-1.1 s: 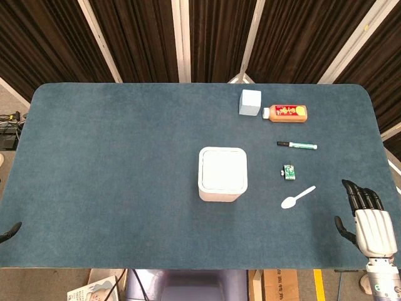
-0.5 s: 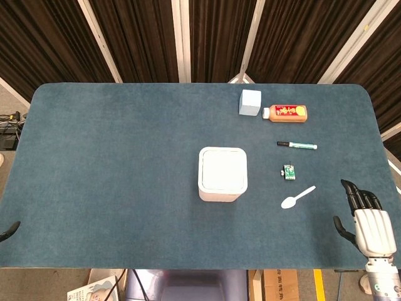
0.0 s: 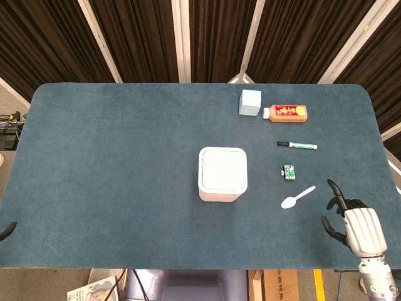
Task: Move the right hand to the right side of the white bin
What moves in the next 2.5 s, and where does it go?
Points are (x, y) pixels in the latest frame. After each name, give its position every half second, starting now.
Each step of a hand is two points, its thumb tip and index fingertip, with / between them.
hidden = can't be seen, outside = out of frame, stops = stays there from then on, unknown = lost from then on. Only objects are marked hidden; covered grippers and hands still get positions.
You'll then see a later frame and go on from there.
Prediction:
right robot hand: (324, 218)/(329, 181) (300, 205)/(295, 167) (275, 209)/(262, 173) (258, 212)/(239, 178) (249, 212)/(229, 180) (245, 210)/(227, 182)

